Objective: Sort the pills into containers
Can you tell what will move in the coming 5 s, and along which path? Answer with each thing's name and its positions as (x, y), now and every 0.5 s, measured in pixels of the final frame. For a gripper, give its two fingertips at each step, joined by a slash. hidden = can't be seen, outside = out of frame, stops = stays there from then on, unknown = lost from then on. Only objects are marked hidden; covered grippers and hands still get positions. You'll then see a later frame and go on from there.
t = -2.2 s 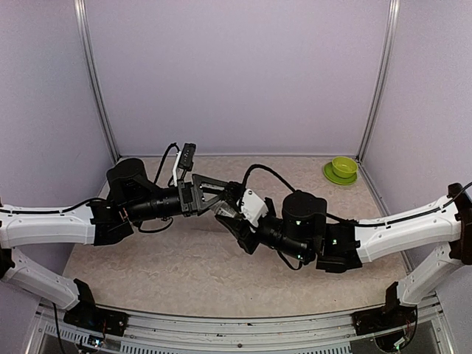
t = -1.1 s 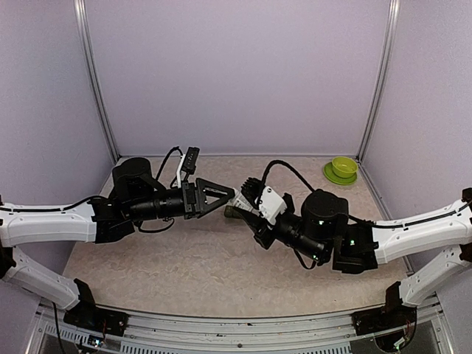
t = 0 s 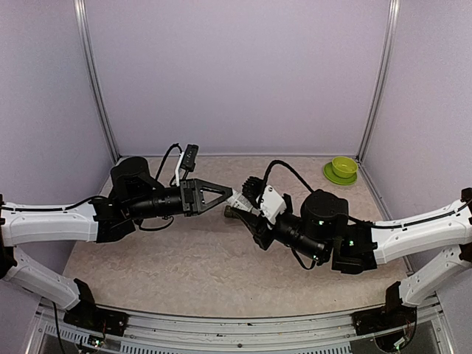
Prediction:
white pill bottle: (240, 201) (240, 201) (227, 197) (212, 197) (199, 202) (191, 205) hidden hidden hidden (170, 200) hidden
robot's left gripper: (229, 194)/(231, 192) (229, 192)/(231, 191) (223, 187)/(224, 186) (198, 187)/(203, 187) (187, 190)/(193, 190) (179, 195)/(186, 195) (169, 195)/(175, 195) (165, 195)/(171, 195) (161, 194)/(175, 195) (159, 181)/(187, 181) (191, 188)/(217, 190)
robot's right gripper: (233, 209)/(241, 199) (231, 209)/(240, 199) (219, 228)/(245, 196) (239, 214)/(267, 185) (250, 215)/(278, 188) (252, 217)/(280, 191) (252, 216)/(280, 190) (251, 218)/(279, 193) (251, 219)/(278, 194) (255, 203)/(280, 187) (256, 202)/(277, 196)

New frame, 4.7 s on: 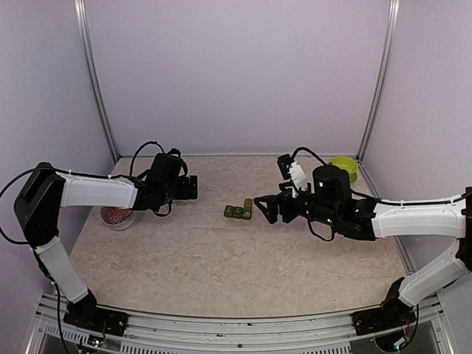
robot's left gripper: (167, 183)/(195, 184) (199, 193)/(223, 196) (217, 206)/(236, 206) (221, 210)/(237, 210) (224, 211)/(237, 210) stops
robot's right gripper: (255, 200)/(280, 187) (256, 201)/(276, 198) (253, 199)/(270, 199) (249, 199)/(264, 200) (247, 203)/(261, 205) (244, 200)/(258, 203) (244, 199)/(256, 202) (244, 198)/(255, 201) stops

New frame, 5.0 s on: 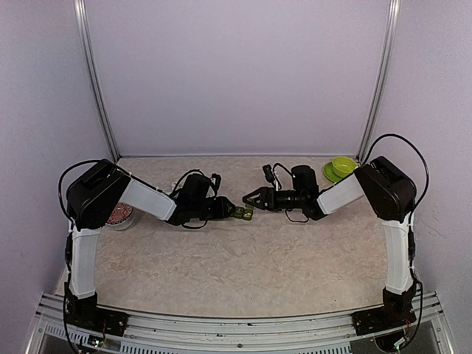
robot's left gripper: (227, 210)/(234, 209) (226, 210)/(234, 209) (226, 210)/(234, 209) (226, 209)/(234, 209) (226, 209)/(234, 208) (226, 210)/(234, 209) (227, 213)/(237, 212) (231, 218)/(242, 216) (213, 200)/(235, 196) (178, 180)/(205, 177) (136, 179)/(160, 173)
robot's right gripper: (243, 200)/(252, 202) (242, 204)/(248, 205) (240, 213)/(246, 213) (239, 214)/(246, 214) (239, 215)/(245, 215) (237, 209)/(245, 209) (249, 190)/(259, 188) (258, 201)/(270, 199) (276, 197)/(294, 192) (308, 187)/(333, 182) (342, 187)/(368, 187)

